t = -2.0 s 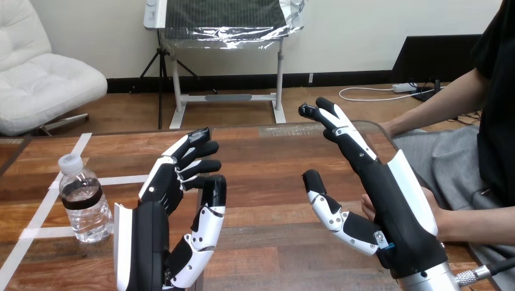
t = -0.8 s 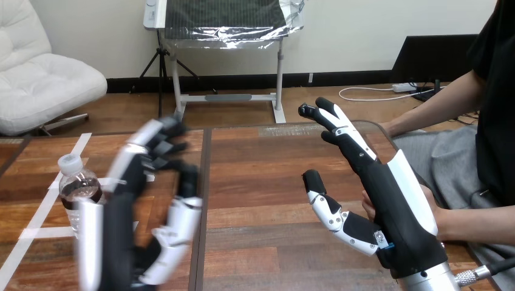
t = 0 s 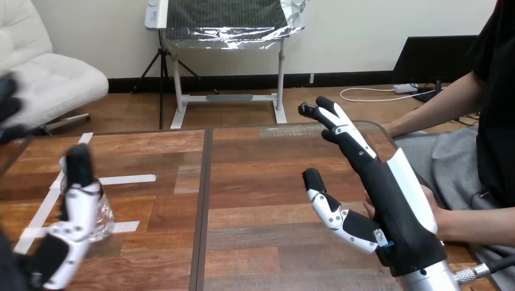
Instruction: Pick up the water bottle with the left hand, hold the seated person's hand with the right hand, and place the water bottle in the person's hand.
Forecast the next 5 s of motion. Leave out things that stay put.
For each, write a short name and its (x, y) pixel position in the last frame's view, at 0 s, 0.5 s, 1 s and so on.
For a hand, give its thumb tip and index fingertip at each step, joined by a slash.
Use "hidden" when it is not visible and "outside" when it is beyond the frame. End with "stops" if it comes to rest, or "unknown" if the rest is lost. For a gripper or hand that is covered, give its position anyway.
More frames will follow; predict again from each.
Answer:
left robot hand: (78, 147)/(10, 79) (63, 152)/(4, 95) (54, 158)/(0, 112) (82, 172)/(1, 140) (104, 177)/(28, 153) (115, 173)/(55, 151) (116, 166)/(57, 147) (112, 161)/(50, 145) (107, 155)/(40, 141) (111, 155)/(40, 138) (120, 161)/(49, 141)
right robot hand: (309, 172)/(302, 109) (309, 169)/(300, 105) (308, 166)/(299, 101) (308, 166)/(299, 102) (307, 167)/(297, 104) (306, 168)/(296, 107) (305, 169)/(293, 111) (305, 169)/(292, 114) (304, 170)/(291, 116) stops

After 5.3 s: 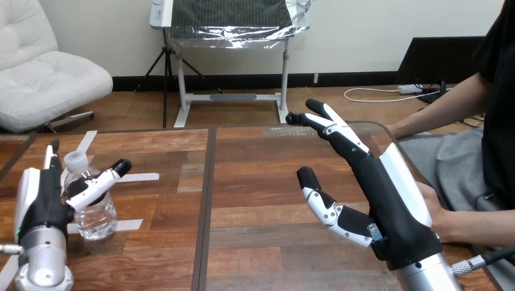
clear plastic water bottle: (90, 199) (95, 196) (101, 194) (105, 195) (107, 196) (111, 199) (115, 203) (116, 204) (116, 205) (116, 205) (123, 203)
left robot hand: (126, 164)/(55, 143) (137, 171)/(68, 147) (145, 176)/(79, 157) (144, 180)/(85, 162) (140, 183)/(89, 162) (139, 187)/(95, 162) (142, 189)/(99, 164) (143, 190)/(100, 164) (144, 190)/(100, 164) (144, 191)/(101, 165) (148, 187)/(108, 165)
right robot hand: (303, 170)/(289, 118) (303, 171)/(287, 121) (302, 172)/(284, 126) (302, 173)/(282, 130) (302, 174)/(282, 133) (303, 174)/(282, 134) (303, 174)/(282, 135) (303, 174)/(282, 136) (304, 174)/(283, 137) (305, 173)/(284, 138) (309, 172)/(287, 138)

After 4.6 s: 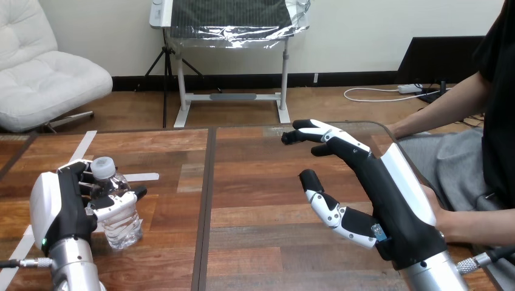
clear plastic water bottle: (116, 205) (125, 203) (141, 204) (149, 194) (156, 174) (165, 161) (178, 160) (192, 159) (200, 156) stops
left robot hand: (144, 191)/(101, 165) (149, 186)/(110, 166) (160, 186)/(127, 169) (169, 176)/(136, 158) (178, 157)/(145, 137) (188, 145)/(154, 122) (202, 145)/(168, 119) (216, 145)/(182, 117) (224, 142)/(191, 113) stops
right robot hand: (306, 173)/(284, 138) (310, 172)/(288, 138) (313, 170)/(291, 137) (313, 170)/(291, 136) (312, 170)/(291, 134) (313, 168)/(293, 131) (316, 177)/(302, 131) (327, 199)/(319, 137) (356, 222)/(344, 145) (379, 226)/(363, 145) (409, 241)/(391, 161)
person's hand: (377, 194)/(373, 202) (380, 195)/(376, 203) (381, 195)/(377, 203) (381, 195)/(377, 203) (381, 195)/(377, 203) (380, 195)/(377, 203) (380, 209)/(376, 218) (378, 215)/(373, 224) (377, 211)/(371, 219) (379, 203)/(373, 210) (380, 200)/(373, 207)

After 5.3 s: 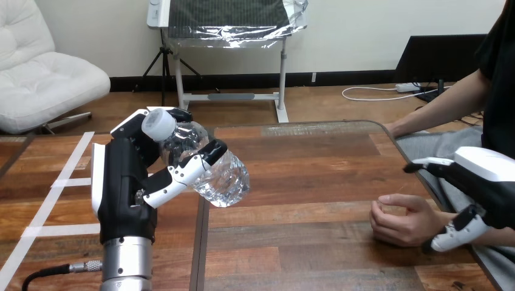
right robot hand: (425, 248)/(406, 169) (442, 252)/(422, 173) (450, 257)/(431, 179) (455, 263)/(435, 189) (458, 265)/(437, 195) (459, 264)/(438, 200) (461, 264)/(439, 205) (461, 267)/(439, 208) (455, 264)/(433, 208) (451, 255)/(430, 205) (449, 249)/(430, 204)

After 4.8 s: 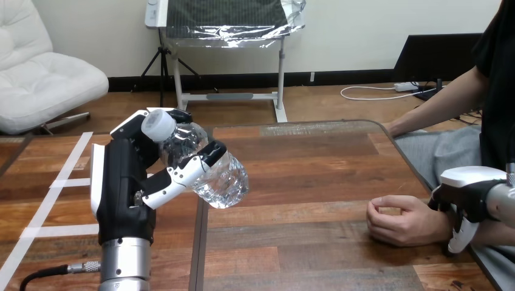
clear plastic water bottle: (197, 161) (196, 161) (194, 161) (192, 161) (191, 161) (190, 161) stops
left robot hand: (222, 145)/(189, 117) (220, 146)/(187, 118) (219, 147)/(186, 119) (216, 147)/(183, 119) (216, 147)/(183, 119) (215, 147)/(182, 120) (215, 147)/(182, 120) stops
right robot hand: (450, 251)/(430, 204) (447, 246)/(430, 202) (444, 241)/(430, 200) (443, 239)/(430, 199) (443, 239)/(430, 199) (443, 239)/(430, 199) (443, 240)/(429, 198) (441, 239)/(428, 197) (438, 236)/(428, 195) (435, 232)/(427, 192) (432, 230)/(427, 189)
person's hand: (373, 201)/(369, 206) (369, 200)/(365, 205) (365, 198)/(361, 204) (360, 199)/(358, 205) (360, 199)/(357, 205) (360, 199)/(357, 205) (360, 198)/(357, 204) (359, 198)/(356, 203) (359, 197)/(356, 203) (358, 195)/(356, 200) (360, 193)/(357, 198)

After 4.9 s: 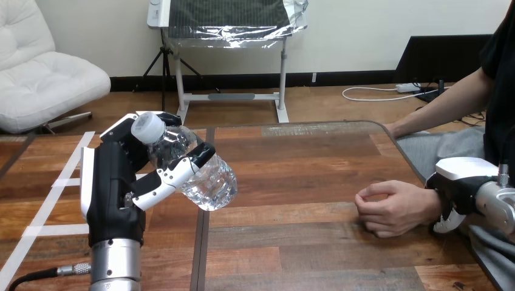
clear plastic water bottle: (187, 162) (187, 162) (188, 163) (190, 163) (197, 162) (212, 155) (226, 151) (238, 150) (256, 144) (277, 139) (291, 140)
left robot hand: (211, 148)/(179, 121) (211, 148)/(179, 121) (212, 148)/(180, 121) (214, 149)/(182, 121) (221, 148)/(189, 119) (236, 142)/(205, 112) (252, 139)/(221, 109) (266, 140)/(236, 109) (285, 135)/(257, 102) (307, 132)/(280, 97) (324, 133)/(299, 99)
right robot hand: (432, 230)/(427, 190) (431, 229)/(427, 188) (429, 229)/(427, 187) (427, 229)/(426, 185) (425, 224)/(425, 178) (423, 216)/(425, 167) (421, 210)/(424, 158) (419, 206)/(423, 152) (407, 189)/(410, 128) (396, 178)/(396, 111) (384, 174)/(380, 104)
person's hand: (360, 193)/(357, 199) (360, 192)/(358, 197) (360, 190)/(358, 195) (360, 188)/(358, 194) (359, 180)/(356, 186) (359, 166)/(356, 173) (360, 159)/(356, 165) (360, 156)/(354, 162) (349, 138)/(344, 143) (336, 124)/(326, 143) (315, 116)/(318, 171)

